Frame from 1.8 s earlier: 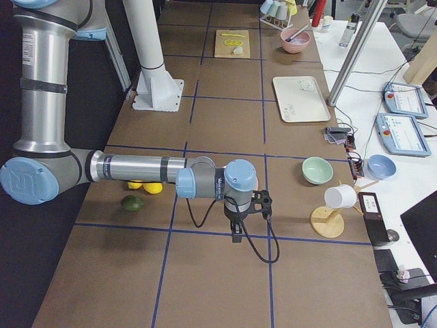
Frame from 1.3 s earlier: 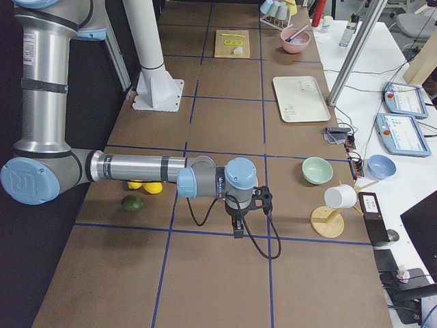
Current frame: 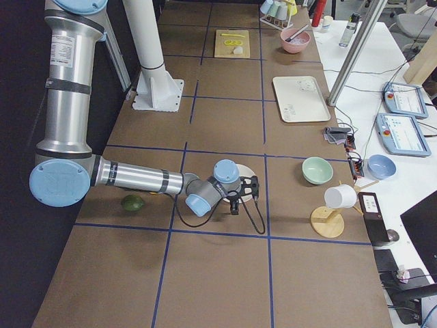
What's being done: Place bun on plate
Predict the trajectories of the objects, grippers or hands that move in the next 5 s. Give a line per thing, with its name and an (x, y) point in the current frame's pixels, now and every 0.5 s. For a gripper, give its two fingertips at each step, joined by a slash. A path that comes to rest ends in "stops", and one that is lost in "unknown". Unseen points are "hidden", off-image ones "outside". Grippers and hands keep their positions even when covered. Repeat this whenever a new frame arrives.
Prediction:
round cream plate: (237, 183) (238, 183) (237, 175) (249, 143) (251, 110) (244, 98) (235, 94) stops
left gripper: (235, 214)/(234, 208) (234, 213)/(234, 208) (238, 202)/(238, 197) (255, 169)/(254, 165) (256, 132)/(255, 128) (246, 117)/(246, 114) (236, 111)/(236, 107) (250, 124)/(252, 120) (264, 137)/(267, 133) (271, 161)/(276, 157) (258, 215)/(262, 212)

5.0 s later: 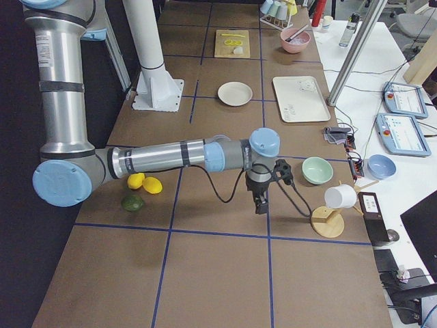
small white bun: (238, 51) (238, 51) (238, 51) (238, 51) (238, 51) (240, 51) (241, 52) (237, 70) (234, 89) (233, 92) (233, 93)
left gripper: (259, 214)/(264, 210) (247, 229)/(249, 225) (239, 240)/(238, 235) stops
right gripper: outside outside (244, 35)/(244, 32) (240, 48)/(240, 44) (239, 53)/(239, 50) (240, 53)/(240, 50) (240, 55)/(241, 52) (237, 73)/(237, 69) (234, 91)/(234, 87) (236, 82)/(236, 78) (240, 66)/(240, 62)

